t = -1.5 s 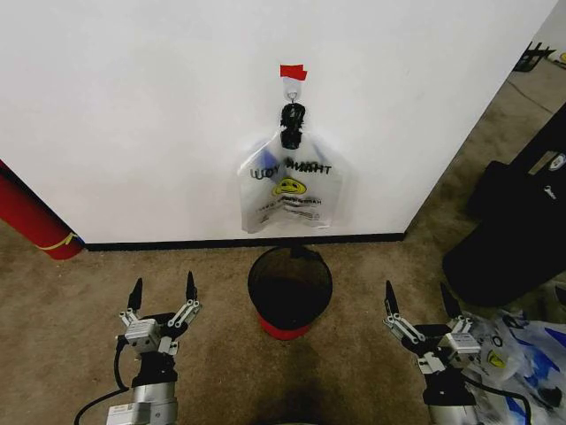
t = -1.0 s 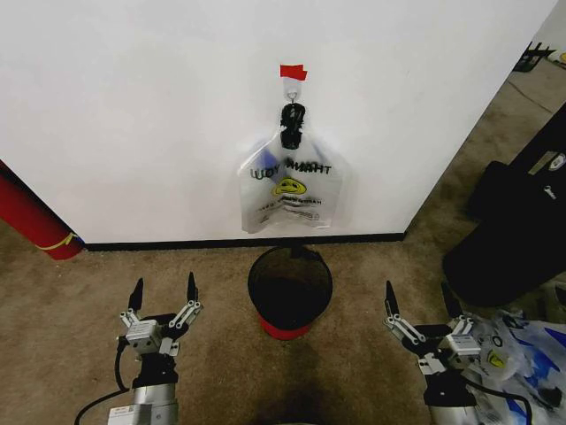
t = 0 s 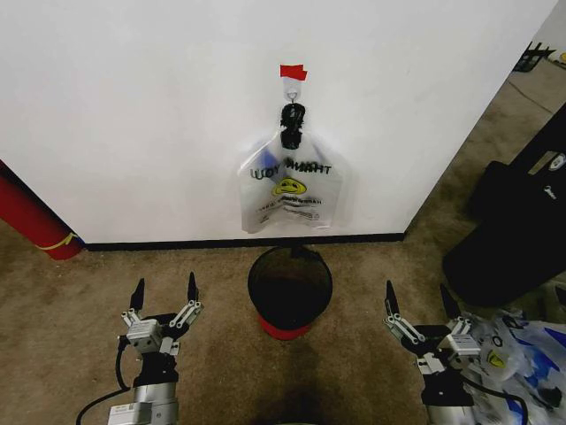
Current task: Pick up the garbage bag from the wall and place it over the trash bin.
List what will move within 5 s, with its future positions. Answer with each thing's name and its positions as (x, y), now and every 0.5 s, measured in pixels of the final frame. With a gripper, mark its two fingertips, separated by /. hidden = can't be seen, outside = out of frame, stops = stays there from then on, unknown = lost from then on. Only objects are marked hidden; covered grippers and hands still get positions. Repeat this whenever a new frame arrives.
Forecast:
robot's right gripper: (438, 286)/(392, 285) (436, 290)/(390, 289) (437, 286)/(391, 285) (437, 285)/(391, 283) (407, 259)/(373, 260) (368, 213)/(341, 214) (333, 180)/(309, 179) (307, 150)/(285, 145) (294, 140)/(282, 137) (293, 138)/(293, 138) (300, 151)/(300, 151)

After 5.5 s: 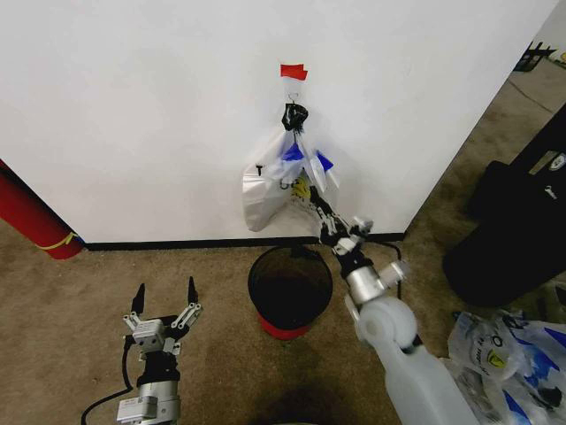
clear plastic bag with blue handles: (295, 179) (305, 188) (315, 201) (325, 214) (333, 219) (325, 210) (322, 205) (319, 201) stops
robot's left gripper: (145, 285)/(190, 278) (150, 285)/(195, 279) (147, 287)/(192, 281) (144, 285)/(189, 279) (148, 285)/(192, 279) (178, 251)/(222, 252) (263, 237)/(304, 249) (331, 201)/(370, 210) (333, 206)/(363, 215) (333, 208)/(348, 211) (337, 196)/(337, 196)
robot's right gripper: (318, 199)/(318, 199) (347, 235)/(347, 235) (354, 262)/(354, 262) (357, 297)/(357, 298) (368, 312)/(368, 312) (368, 280)/(368, 280) (358, 257)/(357, 257) (363, 256)/(363, 256) (372, 257)/(372, 257) (379, 255)/(379, 255) (378, 253)/(378, 253)

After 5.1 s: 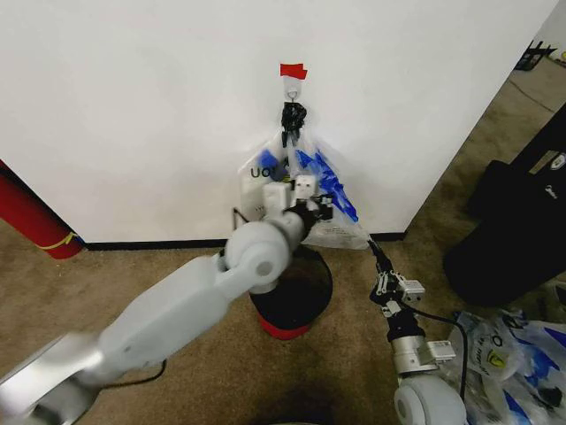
clear plastic bag with blue handles: (320, 199) (304, 198) (292, 197) (287, 196) (288, 196) (291, 197) (303, 205) (312, 219) (306, 233) (300, 244) (299, 253)
robot's left gripper: (328, 194)/(328, 194) (287, 190)/(287, 190) (277, 197)/(277, 197) (274, 197)/(274, 197) (276, 198)/(276, 198) (274, 199)/(274, 199) (258, 213)/(258, 213) (259, 244)/(259, 244) (246, 260)/(246, 260) (228, 258)/(228, 258) (223, 261)/(223, 261)
robot's right gripper: (379, 253)/(379, 253) (382, 266)/(376, 267) (370, 222)/(356, 219) (324, 211)/(307, 207) (316, 200)/(309, 197) (313, 198)/(313, 198) (355, 206)/(355, 206) (373, 238)/(373, 238) (377, 249)/(377, 249) (370, 247)/(369, 247) (375, 246)/(374, 246)

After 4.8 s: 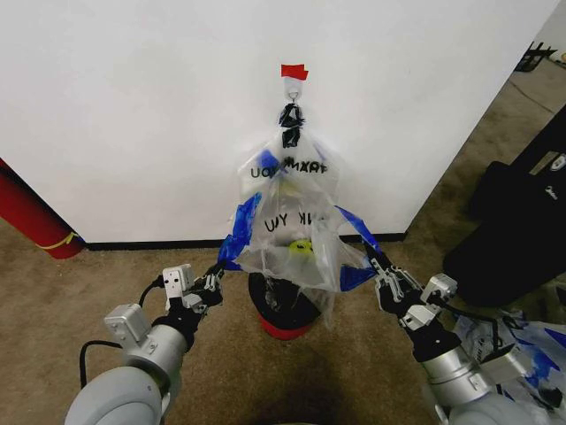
clear plastic bag with blue handles: (297, 248) (302, 259) (299, 251) (291, 259) (290, 272) (294, 291) (296, 301) (294, 298) (291, 299) (294, 300) (295, 301)
robot's left gripper: (223, 262)/(223, 262) (236, 242)/(236, 242) (235, 229)/(235, 229) (228, 254)/(228, 254) (230, 290)/(230, 290) (236, 312)/(236, 312) (232, 325)/(232, 325) (237, 321)/(237, 321) (236, 318)/(236, 317) (234, 321)/(243, 321) (224, 336)/(254, 336)
robot's right gripper: (368, 246)/(368, 246) (373, 238)/(373, 238) (362, 225)/(362, 225) (349, 249)/(349, 249) (352, 288)/(352, 288) (360, 314)/(360, 314) (356, 311)/(356, 311) (344, 300)/(344, 300) (340, 293)/(340, 293) (354, 295)/(352, 296) (384, 302)/(366, 306)

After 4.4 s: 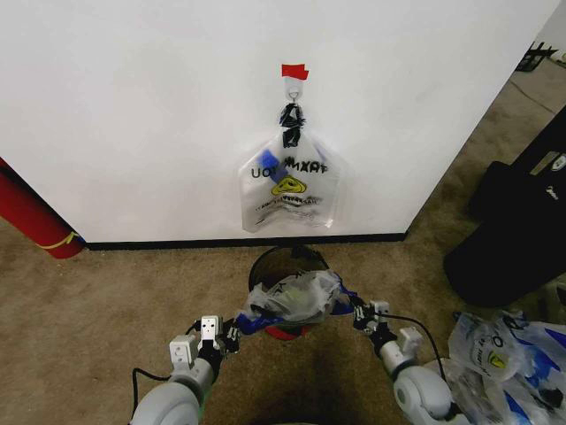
clear plastic bag with blue handles: (294, 300) (295, 301) (296, 302) (296, 303) (295, 303) (294, 303) (294, 302) (297, 295) (296, 289) (284, 299) (276, 308)
red trash bin with black rim: (289, 291) (289, 291) (289, 291) (289, 291) (289, 291) (289, 291) (289, 291) (292, 284) (289, 277) (273, 287) (263, 297)
robot's left gripper: (235, 319)/(239, 319) (226, 337)/(252, 337) (199, 299)/(236, 300) (211, 260)/(247, 266) (255, 239)/(283, 253) (265, 243)/(287, 256) (266, 249)/(278, 255) (277, 254)/(277, 255) (258, 247)/(259, 247) (226, 269)/(227, 269) (226, 283)/(227, 283)
robot's right gripper: (348, 295)/(348, 295) (377, 300)/(363, 304) (443, 300)/(401, 299) (442, 302)/(393, 299) (461, 306)/(408, 301) (464, 310)/(411, 305) (455, 310)/(406, 303) (459, 311)/(408, 304) (459, 316)/(409, 309) (447, 309)/(399, 304) (448, 302)/(399, 297)

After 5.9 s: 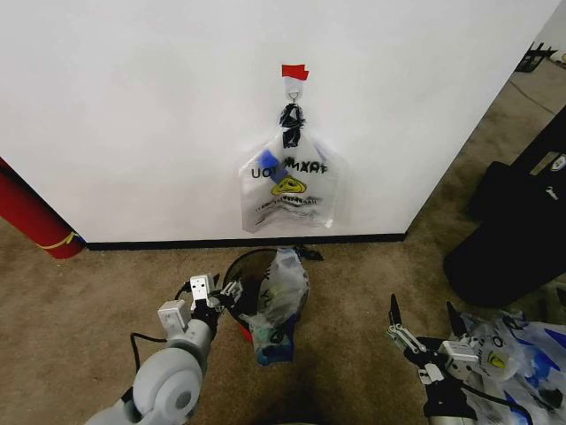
robot's left gripper: (221, 275)/(242, 272) (267, 273)/(304, 291) (292, 279)/(320, 303) (292, 278)/(306, 291) (291, 283)/(292, 283) (269, 272)/(269, 272) (261, 275)/(262, 275) (256, 270)/(256, 270) (257, 274)/(257, 274) stops
robot's right gripper: (445, 304)/(397, 299) (478, 304)/(428, 294) (475, 308)/(427, 298) (466, 304)/(419, 294) (453, 301)/(409, 292) (368, 289)/(335, 287) (335, 291)/(304, 288) (320, 293)/(289, 284) (311, 296)/(288, 289) (302, 294)/(296, 291) (300, 296)/(300, 296)

